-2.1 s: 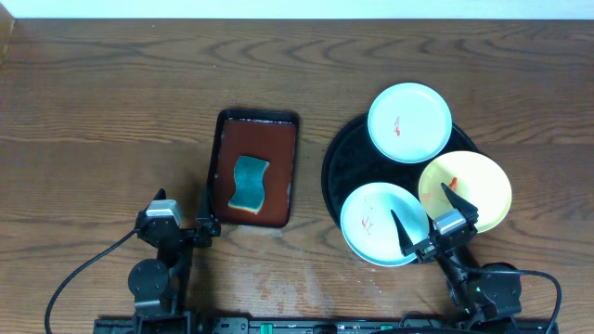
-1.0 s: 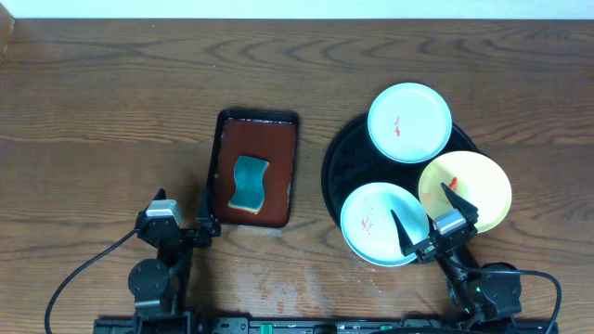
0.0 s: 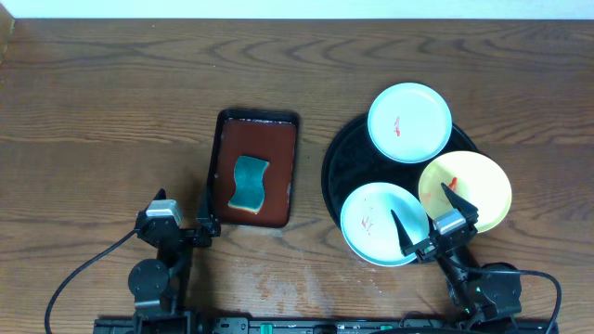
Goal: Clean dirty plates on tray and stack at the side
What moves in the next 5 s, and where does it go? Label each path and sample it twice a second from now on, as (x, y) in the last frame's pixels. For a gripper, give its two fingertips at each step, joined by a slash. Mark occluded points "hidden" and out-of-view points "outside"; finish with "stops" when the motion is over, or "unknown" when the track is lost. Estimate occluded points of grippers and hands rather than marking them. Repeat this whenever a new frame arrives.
green and yellow sponge: (249, 184) (249, 184) (249, 184) (249, 184) (249, 184) (249, 184) (249, 186) (248, 187) (247, 188) (248, 189) (277, 175)
light blue plate: (384, 224) (384, 224) (384, 224) (384, 224) (384, 224) (384, 224) (384, 224) (384, 224) (384, 221) (379, 209) (363, 200)
robot's left gripper: (164, 190)/(206, 189) (164, 190)/(205, 188) (177, 186)/(217, 190) (171, 164)/(213, 164) (198, 171)/(229, 162) (236, 192)/(254, 191) (239, 194)/(252, 192) (235, 180)/(255, 178) (246, 187)/(249, 187) (239, 180)/(242, 180) (285, 169)/(288, 169)
robot's right gripper: (393, 210)/(439, 186) (393, 210)/(439, 186) (389, 212)/(433, 185) (403, 184)/(453, 155) (372, 160)/(403, 147) (374, 164)/(394, 159) (398, 189)/(414, 191) (406, 248)/(424, 253) (409, 252)/(429, 259) (406, 230)/(406, 230) (404, 208)/(409, 209)

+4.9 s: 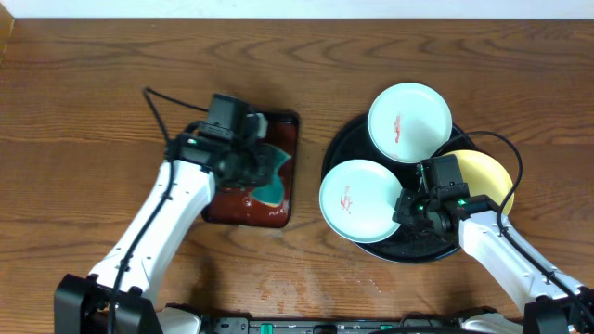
green and yellow sponge: (269, 175) (310, 172) (348, 177) (356, 195) (353, 184) (361, 188) (358, 185) (360, 183) (377, 195) (361, 185) (326, 168)
light blue plate: (362, 200) (366, 199) (364, 198) (366, 191) (380, 192) (379, 193) stops
light blue plate with red streak: (409, 122) (409, 122) (410, 122) (412, 122) (414, 119) (414, 119) (417, 120) (424, 122) stops
robot's left gripper: (271, 171)/(274, 171) (312, 164)/(314, 164) (351, 172)/(354, 172) (359, 194)/(362, 195) (358, 176)/(361, 176) (385, 191)/(388, 191) (345, 177)/(347, 177) (367, 166)/(369, 167) (396, 197)/(398, 198) (350, 174)/(352, 175) (327, 157)/(329, 158)
robot's right gripper: (402, 210)/(402, 210) (408, 203)/(416, 207) (400, 203)/(400, 203) (406, 201)/(406, 201) (421, 200)/(421, 200) stops

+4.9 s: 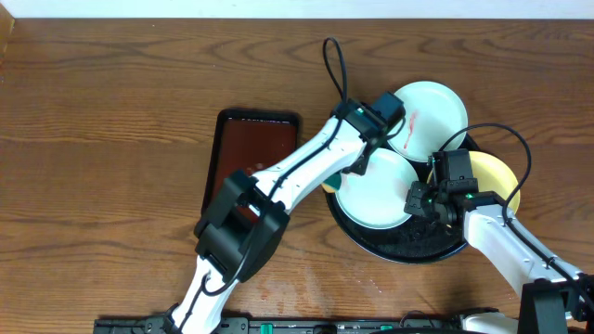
green and yellow sponge: (339, 173) (273, 148) (263, 166) stops
light blue plate: (377, 188) (371, 194) (398, 173) (399, 172) (390, 168) (390, 163) (390, 160) (395, 165) (480, 137) (539, 170) (552, 178)
robot's left gripper: (333, 158)/(335, 159) (273, 132)/(276, 132) (255, 153)/(275, 154) (239, 131)/(271, 131) (232, 136)/(273, 136) stops
robot's right gripper: (417, 200)/(417, 200) (411, 199)/(411, 199) (443, 182)/(443, 182) (442, 166)/(442, 166) (424, 164)/(424, 164) (423, 156)/(423, 156) (423, 156)/(423, 156) (414, 168)/(414, 168) (556, 158)/(556, 158) outside (561, 159)/(574, 177)

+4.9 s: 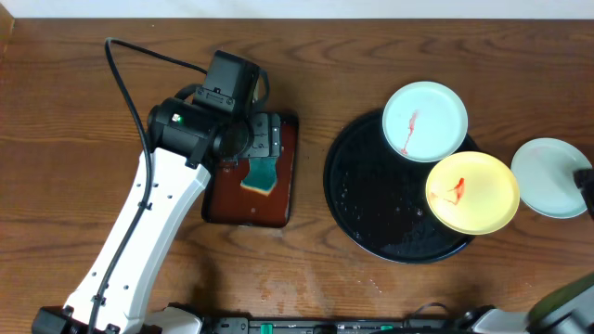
yellow plate: (473, 193) (473, 193) (468, 186) (463, 179) (416, 191) (381, 201) stops
light blue plate with red streak: (425, 122) (425, 122) (420, 120) (414, 118) stops
robot's left gripper: (231, 136)/(274, 136) (231, 136)/(274, 136) (231, 136)/(274, 136) (231, 136)/(274, 136) (231, 136)/(274, 136) (231, 136)/(274, 136) (242, 165)/(276, 165) (256, 184)/(257, 184) (245, 157)/(269, 157) (260, 166)/(262, 167) (245, 170)/(267, 171)
robot's right gripper: (578, 171)/(587, 190) (516, 172)/(540, 185) (511, 196)/(524, 203) (509, 204)/(509, 204) (431, 200)/(431, 200) (422, 186)/(439, 188) (416, 179)/(432, 179) (416, 180)/(431, 181) (417, 183)/(431, 184) (416, 193)/(430, 194) (420, 194)/(435, 195)

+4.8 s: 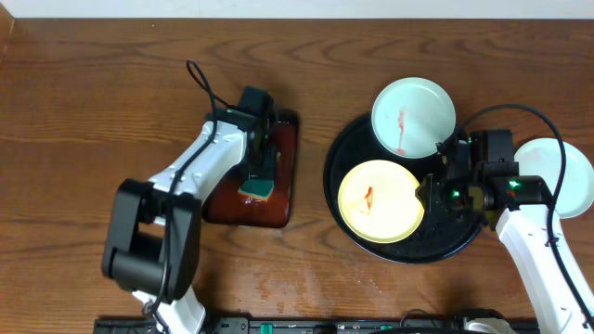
green and yellow sponge: (259, 177) (261, 169) (263, 160) (330, 167) (379, 192) (383, 197) (385, 199) (382, 197) (369, 187) (363, 181) (373, 187)
yellow plate: (381, 201) (381, 201) (381, 201) (378, 199) (378, 199) (376, 197) (374, 194) stops
light blue plate with red streak: (413, 118) (413, 118) (413, 118) (417, 118) (419, 118) (422, 118) (424, 119) stops
robot's left gripper: (246, 172)/(267, 173) (257, 177)/(260, 177) (256, 161)/(258, 161) (327, 160)/(329, 161) (381, 193)/(383, 194) (341, 187)/(343, 187) (372, 180)/(373, 181) (380, 207)/(381, 207) (335, 163)/(337, 163) (370, 181)/(372, 182) (381, 183)/(382, 184)
robot's right gripper: (418, 193)/(432, 194) (418, 194)/(433, 196) (418, 188)/(430, 190) (417, 199)/(417, 199) (416, 199)/(416, 199) stops

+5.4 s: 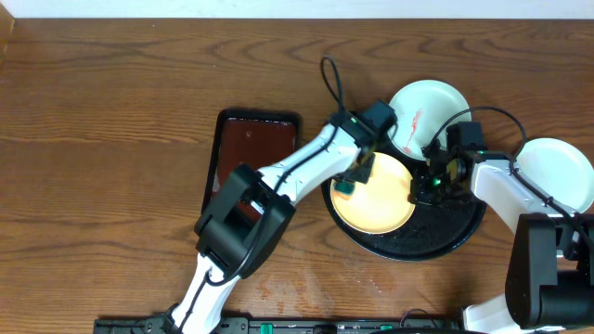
green and yellow sponge: (349, 178) (324, 180) (268, 165) (262, 188) stops
yellow plate: (373, 193) (373, 193) (376, 192) (388, 181) (388, 164) (379, 165) (381, 163) (379, 170) (379, 167) (395, 159) (474, 149)
robot's left gripper: (342, 171)/(344, 172) (327, 176)/(329, 177) (260, 158)/(263, 158) (245, 151)/(263, 150) (222, 141)/(262, 138) stops
robot's right gripper: (412, 199)/(412, 199) (412, 198)/(412, 198) (411, 192)/(411, 192) (436, 175)/(436, 175) (429, 159)/(429, 159) (412, 161)/(412, 161) (414, 159)/(414, 159) (403, 163)/(403, 163) (404, 161)/(404, 161) (409, 161)/(409, 161) (486, 165)/(486, 165)

